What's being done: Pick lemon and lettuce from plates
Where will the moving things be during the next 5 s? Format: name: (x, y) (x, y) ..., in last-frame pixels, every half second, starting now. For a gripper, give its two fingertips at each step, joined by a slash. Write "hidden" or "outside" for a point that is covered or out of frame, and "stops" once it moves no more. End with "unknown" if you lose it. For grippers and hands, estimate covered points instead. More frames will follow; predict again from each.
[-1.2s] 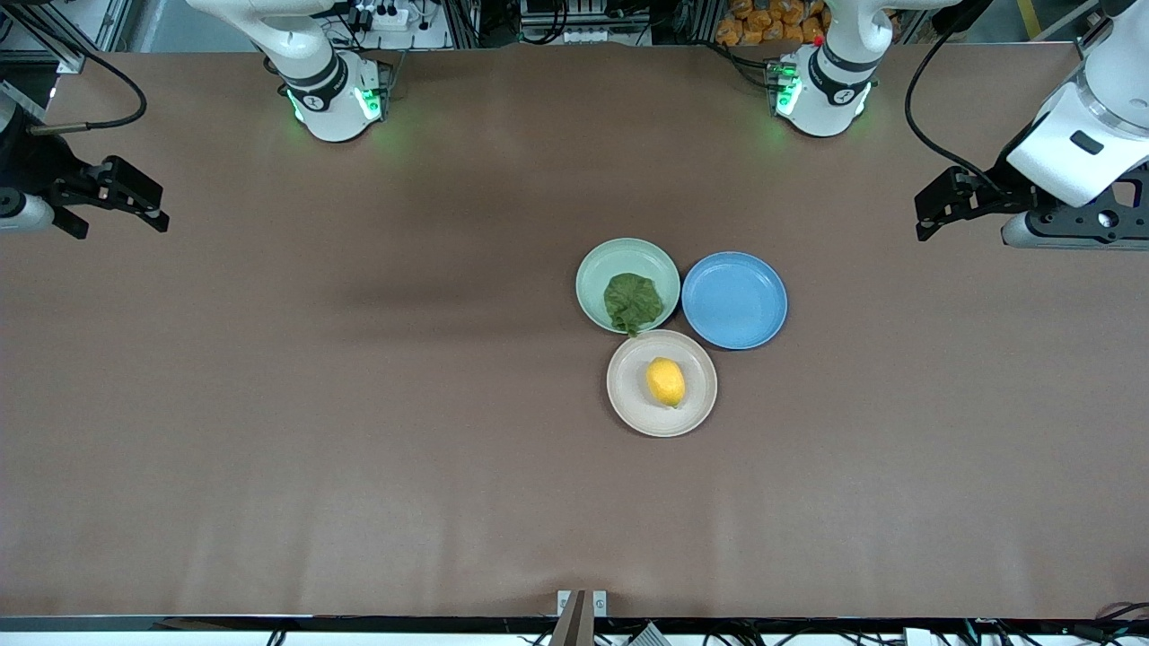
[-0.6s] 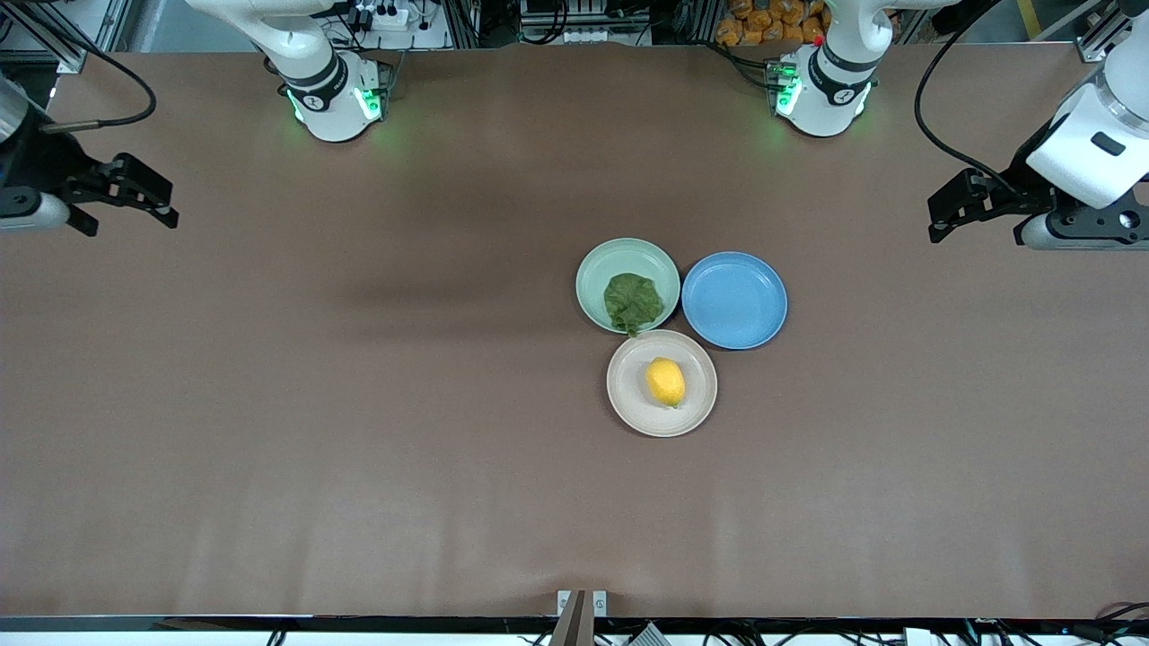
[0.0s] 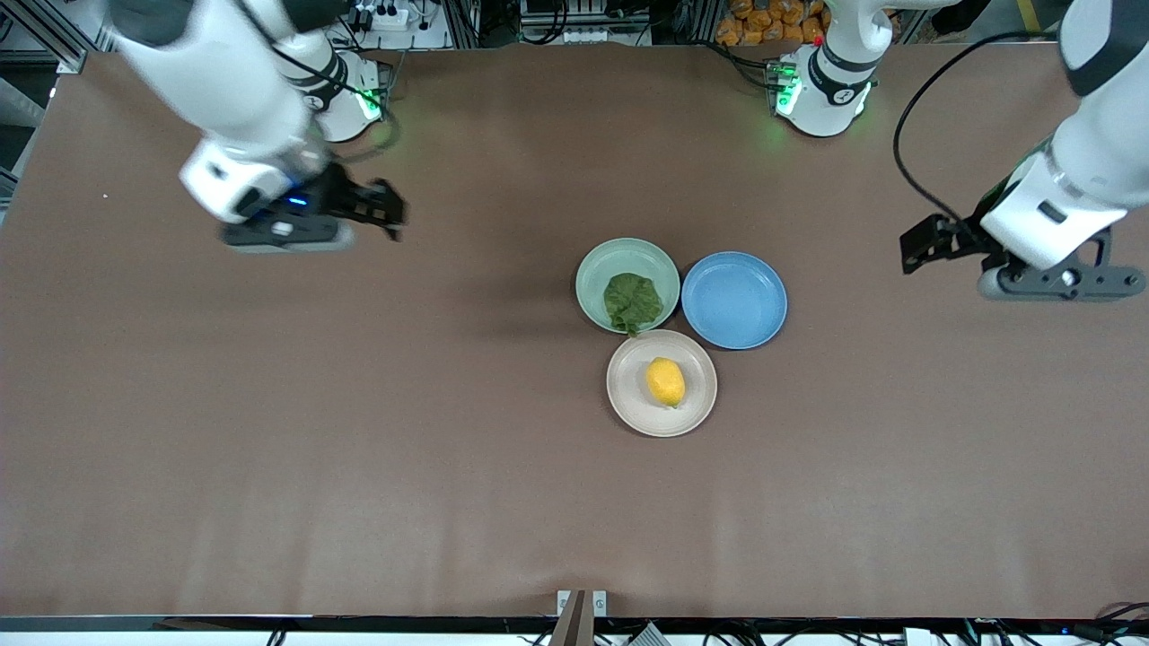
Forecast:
green lettuce leaf: (632, 301) (632, 301) (632, 301) (632, 301) (632, 301) (630, 304) (625, 312) (581, 320) (435, 334) (308, 359) (279, 370)
robot's left gripper: (907, 268)/(981, 270) (859, 333)/(926, 331) (825, 370)/(888, 369) (762, 409)/(816, 401) (708, 416)/(757, 401) (706, 415)/(756, 402) (704, 397)/(755, 387) (681, 383)/(732, 375) (655, 376)/(704, 372) (650, 386)/(698, 384) (645, 386)/(693, 386)
robot's right gripper: (321, 237)/(388, 234) (516, 264)/(568, 272) (607, 271)/(645, 286) (622, 294)/(659, 305) (616, 304)/(652, 311) (615, 313)/(637, 317) (614, 323)/(615, 323) (574, 314)/(575, 314) (417, 334)/(419, 334) (281, 367)/(283, 367) (276, 385)/(279, 385)

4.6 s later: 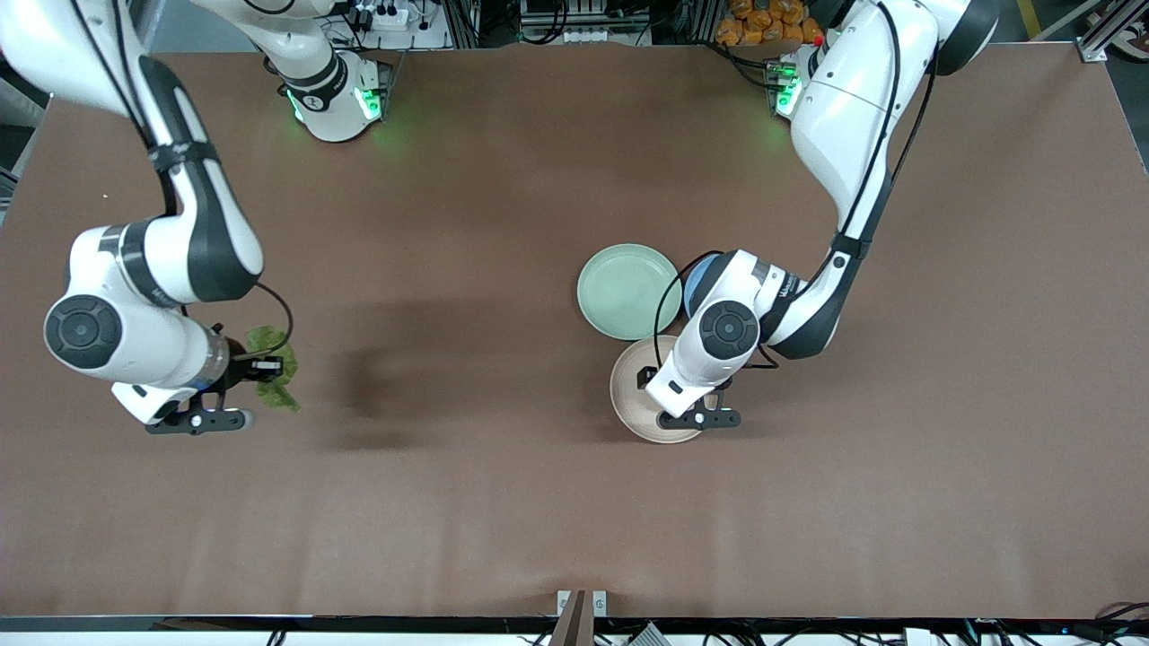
green lettuce leaf: (271, 366) (283, 371) (295, 376) stops
yellow lemon: hidden hidden hidden hidden (797, 378) (839, 376) (846, 378) (853, 379) stops
robot's left gripper: (651, 387)/(699, 386) (644, 386)/(692, 385) (649, 389)/(683, 388) (685, 398)/(721, 395) (775, 387)/(812, 383) (852, 375)/(889, 377) (839, 378)/(874, 381) (838, 380)/(889, 385) (853, 364)/(907, 362) (849, 309)/(902, 305) (833, 297)/(888, 293)
robot's right gripper: (262, 377)/(264, 377) (274, 385)/(280, 385) (229, 388)/(273, 386) (145, 332)/(212, 332) (106, 283)/(178, 284) (66, 244)/(145, 244) (63, 240)/(138, 237) stops

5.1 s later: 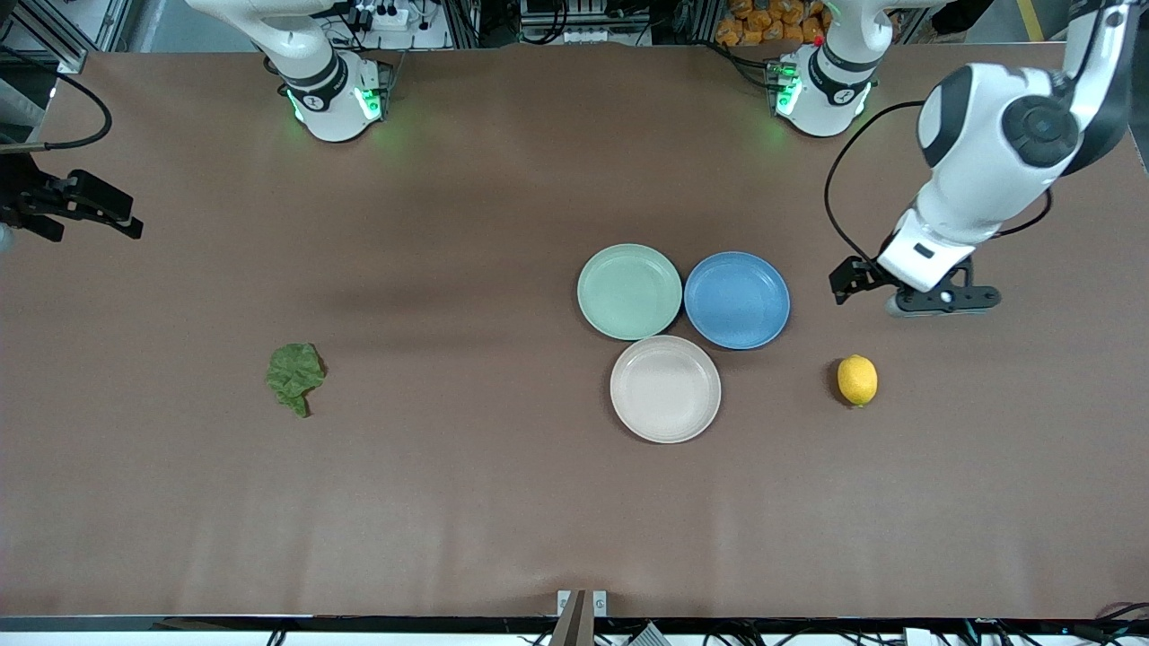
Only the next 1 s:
robot's left gripper: (840, 301)/(897, 298) (898, 289)/(967, 284) (927, 252)/(1002, 248)

